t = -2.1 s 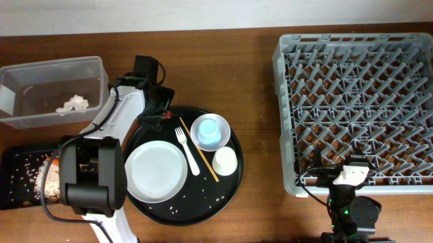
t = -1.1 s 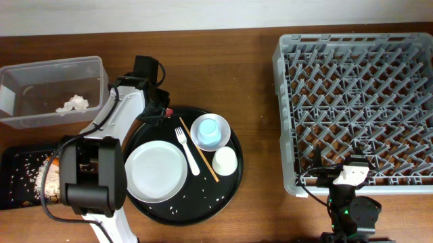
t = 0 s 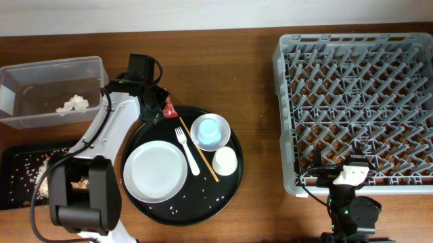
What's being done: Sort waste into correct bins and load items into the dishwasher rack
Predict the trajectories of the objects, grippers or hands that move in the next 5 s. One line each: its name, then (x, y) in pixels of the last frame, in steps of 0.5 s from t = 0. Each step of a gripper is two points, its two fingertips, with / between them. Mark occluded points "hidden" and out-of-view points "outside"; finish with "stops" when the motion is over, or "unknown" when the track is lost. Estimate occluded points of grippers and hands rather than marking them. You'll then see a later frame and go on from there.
red wrapper: (168, 108) hidden hidden hidden (89, 90) hidden hidden (87, 89) stops
robot's left gripper: (160, 107)/(160, 107) (163, 119)/(177, 95) (173, 106)/(173, 106) (167, 73)/(167, 73) (86, 71)/(86, 71) (91, 84)/(111, 65) (144, 125)/(178, 113) (77, 161)/(105, 133) stops
robot's right gripper: (319, 145)/(356, 147) (319, 145)/(356, 147) (319, 145)/(356, 147) (319, 145)/(356, 147) (319, 145)/(356, 147) (319, 145)/(356, 147) (319, 145)/(356, 147) (317, 145)/(354, 147) (293, 165)/(302, 147) (295, 127)/(324, 128) (216, 156)/(246, 144)

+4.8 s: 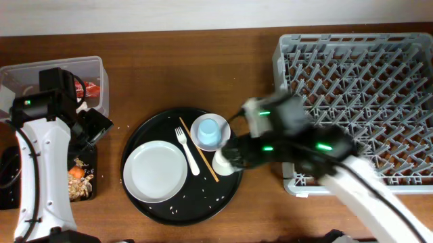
white cup: (225, 161) (225, 161) (225, 161) (225, 161) (259, 151) (411, 108) (423, 127) (413, 131) stops
robot's right gripper: (226, 151)/(256, 140) (202, 147)/(232, 136) (209, 158)/(239, 149) (215, 160)/(237, 155) (224, 144)/(244, 139) (411, 94)/(430, 107) (427, 113)/outside (420, 104)/outside outside (423, 128)/(423, 128) (374, 84)/(378, 86)

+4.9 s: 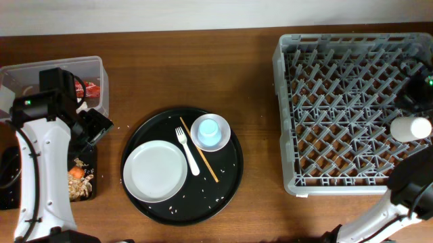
light blue cup: (209, 132) (209, 132) (210, 134) (217, 127) (300, 120) (367, 130) (385, 145) (375, 148) stops
robot's right gripper: (395, 103)/(395, 103) (204, 114)/(233, 102) (190, 134)/(218, 121) (204, 136)/(220, 130) (303, 80)/(325, 85) (397, 124)/(415, 138) (385, 123)/(415, 146) (332, 109)/(361, 118) (187, 135)/(205, 128) (193, 144)/(204, 140) (196, 148)/(198, 147)

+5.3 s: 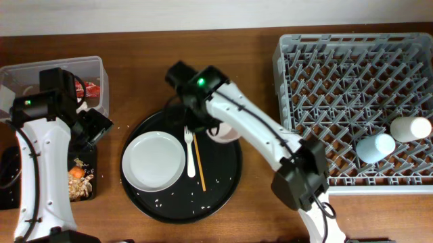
pink bowl: (224, 126) (315, 95) (341, 88) (337, 93) (348, 111) (354, 119) stops
wooden chopstick: (198, 154) (198, 154) (198, 154) (198, 154) (198, 154) (198, 154) (198, 154) (198, 154) (229, 131) (268, 103) (285, 83)
robot's right gripper: (206, 125)/(206, 125) (321, 66)/(321, 66) (349, 80)/(349, 80) (340, 85)/(340, 85) (360, 88)/(363, 93) (372, 68)/(402, 92) (204, 128)/(229, 123) (192, 152)/(211, 146) (197, 154)/(206, 152) (227, 125)/(227, 125) (309, 71)/(310, 71)

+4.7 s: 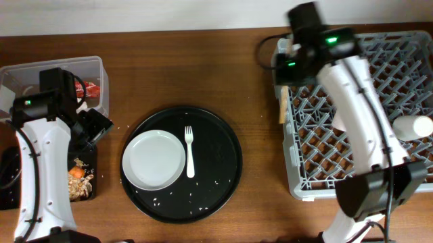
wooden chopstick: (284, 91) (286, 77) hidden hidden hidden hidden hidden hidden hidden hidden hidden
pale grey plate: (154, 160) (154, 160) (154, 160) (154, 160) (154, 160) (160, 157) (281, 74) (361, 57) (340, 64) (336, 63) (334, 62)
robot's right gripper: (285, 78)/(285, 78) (303, 75)/(309, 75) (236, 97)/(261, 97) (173, 153)/(189, 149) (175, 156)/(185, 154) (190, 151)/(190, 151) (316, 83)/(316, 83) (399, 65)/(399, 65) (374, 65)/(374, 65) (286, 61)/(323, 63) (181, 148)/(203, 143)

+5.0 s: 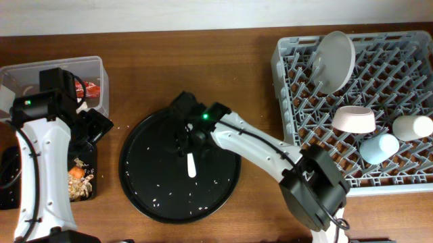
robot's right gripper: (181, 148)/(203, 143) (188, 152)/(206, 147) (185, 155)/(200, 149) (192, 153)/(195, 152) (203, 133)/(205, 132) (190, 147)/(202, 143) (196, 144)/(196, 144) (196, 149)/(201, 147) (189, 155)/(202, 150) (191, 157)/(196, 155) (193, 155)/(195, 154)

